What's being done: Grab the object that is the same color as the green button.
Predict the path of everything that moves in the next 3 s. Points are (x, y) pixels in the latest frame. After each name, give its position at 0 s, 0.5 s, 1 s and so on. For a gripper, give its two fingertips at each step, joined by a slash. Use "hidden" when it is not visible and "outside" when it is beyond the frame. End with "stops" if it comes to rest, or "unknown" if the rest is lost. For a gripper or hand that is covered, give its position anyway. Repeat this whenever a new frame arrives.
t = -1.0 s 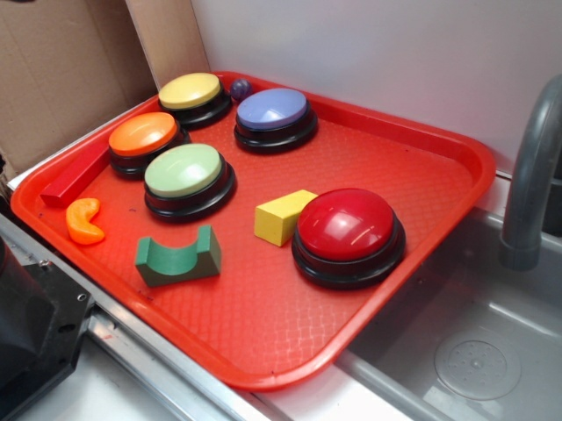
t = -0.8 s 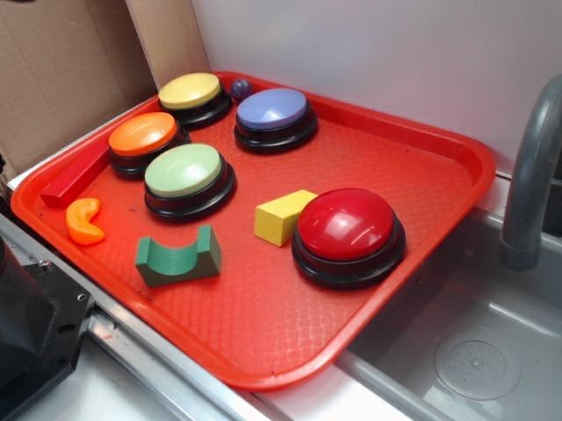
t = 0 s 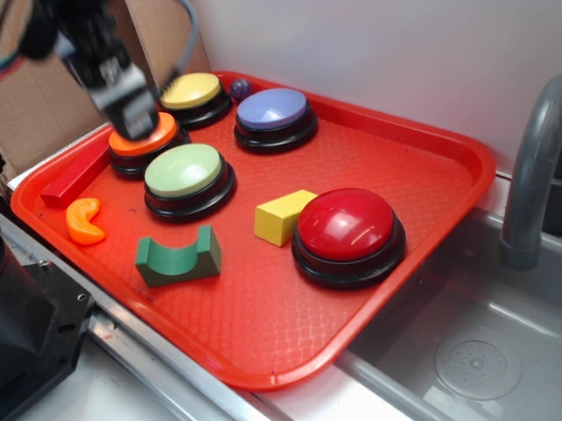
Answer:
green arch block: (178, 259) (178, 259) (178, 259) (175, 254) (172, 249) (154, 184) (137, 121)
robot's right gripper: (110, 93)/(145, 128) (188, 211)/(206, 257) (205, 243)/(222, 292) (212, 252)/(225, 292) (210, 252)/(222, 290) (194, 193)/(222, 224) (146, 83)/(191, 92)

